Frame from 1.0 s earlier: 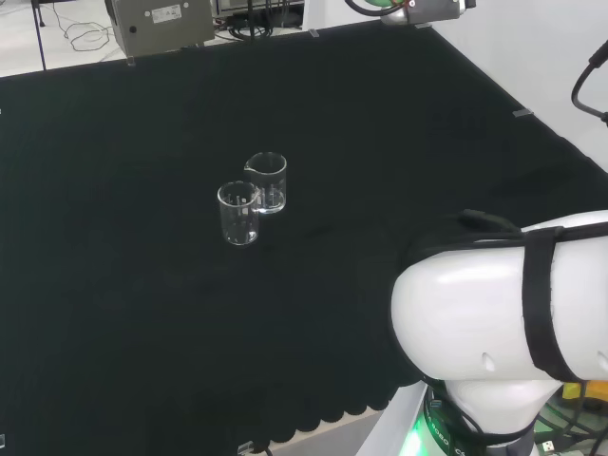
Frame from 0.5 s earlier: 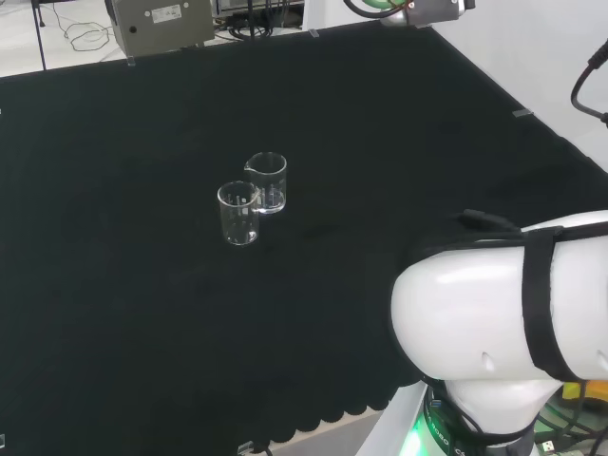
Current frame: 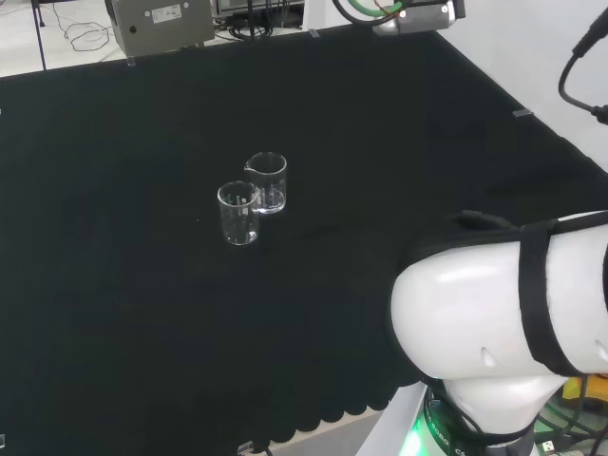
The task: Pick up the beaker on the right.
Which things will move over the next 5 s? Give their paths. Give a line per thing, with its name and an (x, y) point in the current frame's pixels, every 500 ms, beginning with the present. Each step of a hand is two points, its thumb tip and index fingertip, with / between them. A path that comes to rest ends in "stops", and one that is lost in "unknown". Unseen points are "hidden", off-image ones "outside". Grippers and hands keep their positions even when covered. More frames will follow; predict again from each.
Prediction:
white and black robot hand: outside (295, 21)/(306, 0) (294, 47)/(306, 18) (293, 80)/(307, 41) (319, 91)/(328, 42) (303, 133)/(305, 90) (288, 155)/(281, 119) (290, 167)/(280, 131) (285, 177)/(275, 138) (279, 186)/(269, 143) (270, 190)/(261, 146)

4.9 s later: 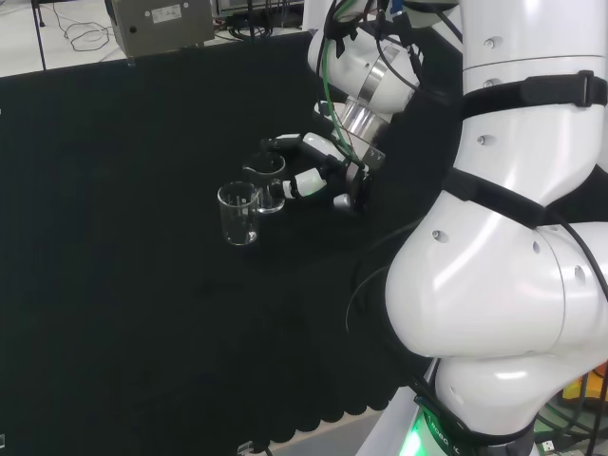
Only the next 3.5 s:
white and black robot hand: (272, 189)/(262, 145) (265, 195)/(257, 150) (263, 196)/(258, 149) (260, 193)/(257, 144) (258, 193)/(257, 146) (256, 192)/(256, 148) (257, 191)/(255, 154) (257, 191)/(249, 164)

